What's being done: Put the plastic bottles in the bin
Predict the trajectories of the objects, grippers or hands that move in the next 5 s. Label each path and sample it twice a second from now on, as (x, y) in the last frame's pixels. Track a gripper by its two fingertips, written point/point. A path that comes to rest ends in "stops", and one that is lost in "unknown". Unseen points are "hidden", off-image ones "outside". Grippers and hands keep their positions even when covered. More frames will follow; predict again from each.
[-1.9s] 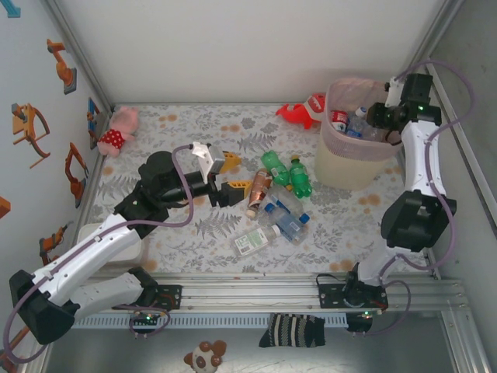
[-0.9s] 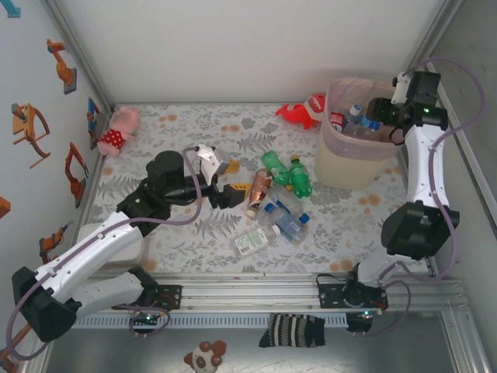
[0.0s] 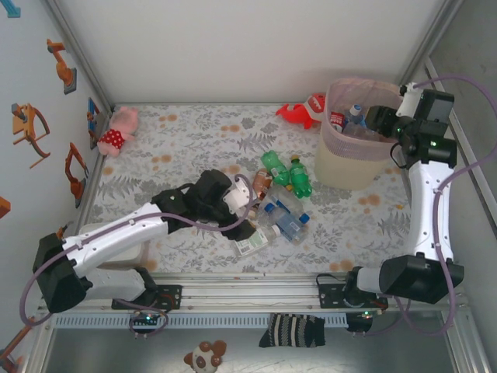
clear bottle with white cap and green-white label: (256, 240) (256, 240) (256, 240) (256, 240) (259, 222) (264, 185) (270, 171) (273, 168) (275, 164) (312, 121) (362, 108)
robot's left gripper: (242, 207)/(253, 228) (243, 222)/(256, 245) (244, 234)/(254, 256) (238, 243)/(245, 259) (239, 236)/(246, 253) (249, 195)/(258, 211) (271, 175)/(274, 196) (276, 176)/(277, 197) (276, 170)/(278, 197) (266, 162)/(272, 193) (263, 165)/(269, 196)
robot's right gripper: (371, 113)/(389, 118) (368, 117)/(386, 121) (369, 116)/(387, 120) (368, 116)/(387, 120) (369, 115)/(387, 118) (346, 104)/(359, 102) (293, 130)/(296, 113) (276, 150)/(276, 134) (276, 147)/(276, 135) (304, 100)/(313, 93) (373, 72)/(385, 76)

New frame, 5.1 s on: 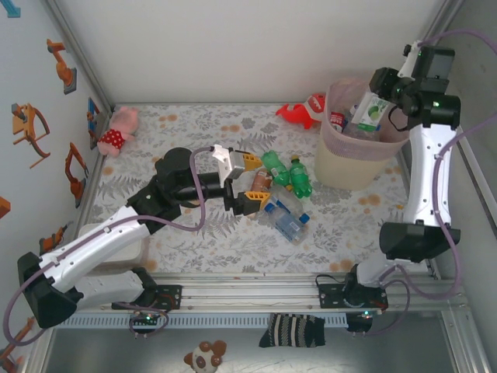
clear bottle with white cap and green-white label: (372, 107) (363, 125) (359, 129) stops
robot's left gripper: (262, 166)/(268, 196) (260, 166)/(266, 197) (258, 165)/(266, 196) (255, 165)/(264, 195) (254, 164)/(264, 193) (248, 160)/(261, 185) (241, 159)/(260, 173) (243, 174)/(261, 182) (244, 201)/(259, 207) (245, 212)/(257, 217) (246, 213)/(253, 217)
robot's right gripper: (376, 79)/(387, 83) (362, 107)/(373, 111) (354, 118)/(365, 122) (352, 115)/(370, 121) (358, 109)/(369, 113) (352, 118)/(361, 121) (359, 109)/(372, 113) (366, 112)/(380, 116) (364, 118)/(378, 122) stops

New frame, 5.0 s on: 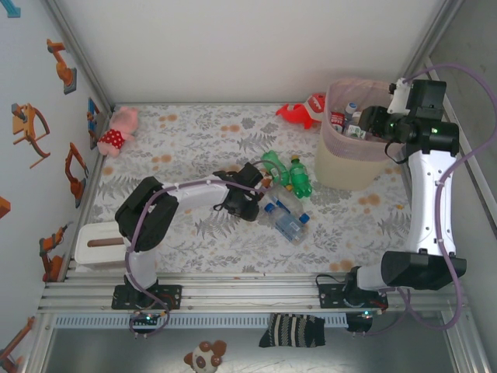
brown coffee bottle: (259, 190) (257, 180) (266, 157) (271, 154) (276, 152) (276, 151) (317, 123) (359, 95) (376, 86) (371, 89) (360, 95)
robot's left gripper: (246, 213)/(253, 217) (244, 201)/(251, 204) (260, 182)/(265, 187) (271, 178)/(274, 186) (272, 178)/(274, 185) (271, 177)/(273, 185) (263, 168)/(270, 185) (261, 167)/(269, 183) (261, 164)/(269, 179) (260, 162)/(268, 175) (259, 161)/(267, 174)
robot's right gripper: (363, 119)/(376, 123) (357, 113)/(370, 117) (313, 113)/(325, 111) (285, 125)/(297, 112) (269, 131)/(279, 121) (269, 129)/(276, 123) (281, 115)/(291, 111) (360, 63)/(376, 66) (399, 60)/(411, 69) (383, 69)/(389, 79) (388, 72)/(396, 89)

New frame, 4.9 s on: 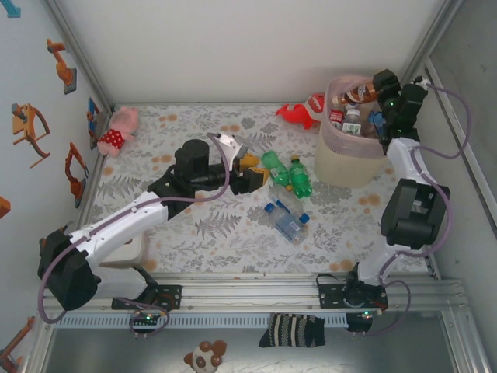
robot's left gripper: (260, 162)/(268, 175) (258, 160)/(266, 173) (258, 160)/(266, 173) (258, 163)/(266, 175) (258, 163)/(266, 175) (257, 165)/(265, 177) (254, 163)/(264, 172) (252, 176)/(266, 176) (256, 207)/(268, 199) (265, 212)/(274, 203) (268, 213)/(274, 207)
robot's right gripper: (382, 73)/(388, 89) (399, 70)/(410, 85) (370, 75)/(375, 82) (368, 79)/(375, 87) (335, 70)/(342, 76) (333, 82)/(340, 88) (343, 81)/(352, 85) (348, 102)/(359, 106) (348, 107)/(359, 111) stops

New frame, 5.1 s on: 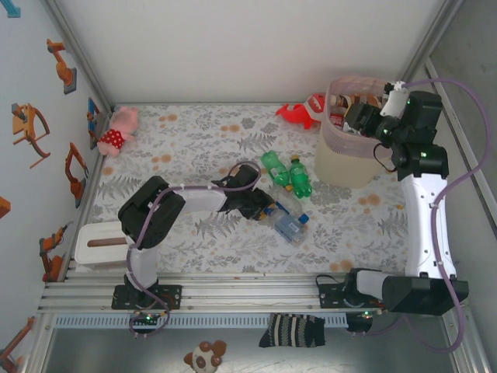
water bottle with pale blue label and blue cap: (286, 225) (276, 214) (266, 190) (264, 181) (264, 174) (265, 171) (308, 129) (376, 99) (386, 111) (387, 122) (380, 128)
robot's left gripper: (268, 213)/(273, 207) (259, 196)/(264, 192) (253, 163)/(259, 164) (254, 149)/(259, 153) (254, 145)/(259, 150) (253, 143)/(260, 149) (235, 138)/(247, 149) (236, 142)/(248, 153) (240, 149)/(252, 158) stops
robot's right gripper: (348, 109)/(359, 113) (348, 110)/(360, 113) (316, 126)/(326, 122) (274, 163)/(286, 144) (253, 176)/(264, 156) (253, 173)/(260, 160) (289, 134)/(302, 126) (367, 85)/(382, 88) (384, 105)/(400, 108) (377, 122)/(394, 125) (380, 114)/(404, 119)

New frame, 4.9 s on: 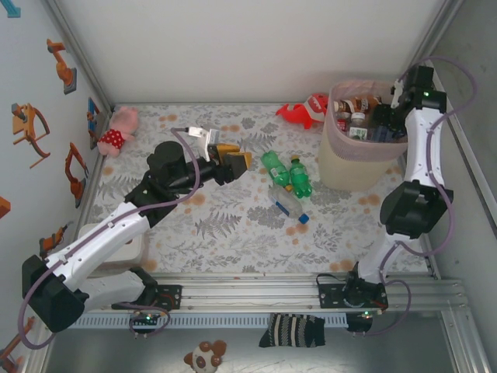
light green bottle with yellow cap: (276, 169) (276, 169) (276, 169) (276, 169) (276, 169) (276, 169) (276, 169) (274, 169) (269, 156) (268, 146) (265, 145)
robot's left gripper: (239, 148)/(250, 157) (238, 147)/(249, 156) (241, 151)/(251, 157) (237, 161)/(251, 162) (244, 163)/(263, 159) (259, 162)/(278, 154) (265, 158)/(283, 150) (267, 159)/(278, 153) (260, 143)/(271, 138) (263, 117)/(274, 118) (265, 115)/(271, 123)
robot's right gripper: (374, 123)/(398, 127) (386, 109)/(400, 112) (376, 120)/(383, 122) (384, 111)/(397, 114) (384, 118)/(397, 122) (385, 119)/(398, 123) (383, 121)/(396, 124) (385, 120)/(398, 124) (380, 121)/(393, 124) (334, 126)/(346, 123) (287, 142)/(300, 128)

